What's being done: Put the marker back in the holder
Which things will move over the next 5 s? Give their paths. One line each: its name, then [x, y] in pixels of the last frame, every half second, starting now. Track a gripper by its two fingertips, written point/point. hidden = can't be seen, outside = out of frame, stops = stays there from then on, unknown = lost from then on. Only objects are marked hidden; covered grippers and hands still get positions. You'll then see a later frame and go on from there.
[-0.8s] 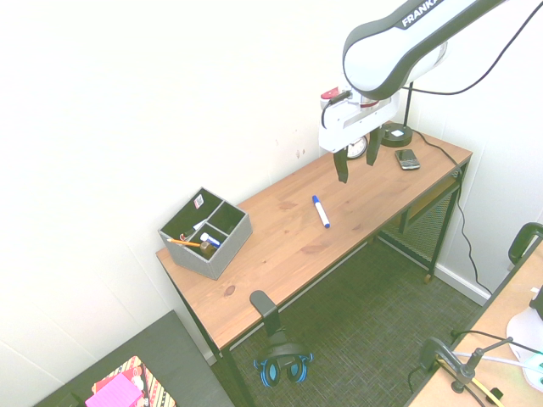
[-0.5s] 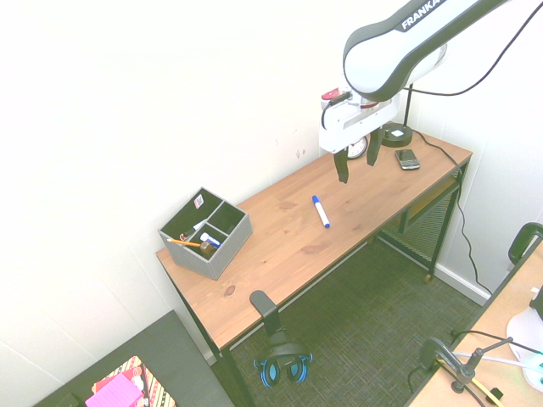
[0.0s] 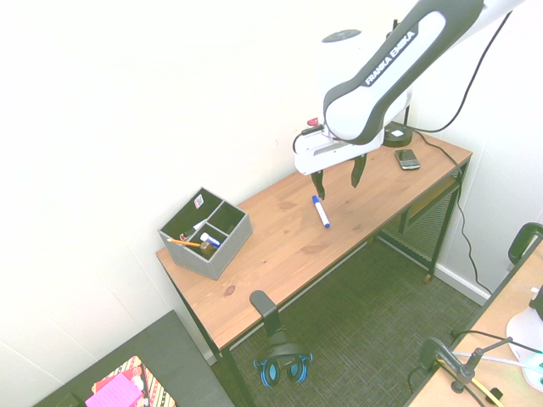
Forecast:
white marker with blue cap: [321, 212] [321, 212] [321, 212] [321, 212] [319, 213] [296, 205] [243, 194] [228, 207] [239, 219] [236, 219] [227, 233]
robot gripper: [322, 199]/[355, 187] [310, 217]/[341, 208] [308, 226]/[337, 219] [308, 224]/[327, 220] [313, 222]/[324, 219] [294, 212]/[301, 211] [240, 200]/[248, 201] [223, 212]/[231, 214] [235, 224]/[242, 226] [230, 223]/[239, 225] [226, 220]/[247, 223]

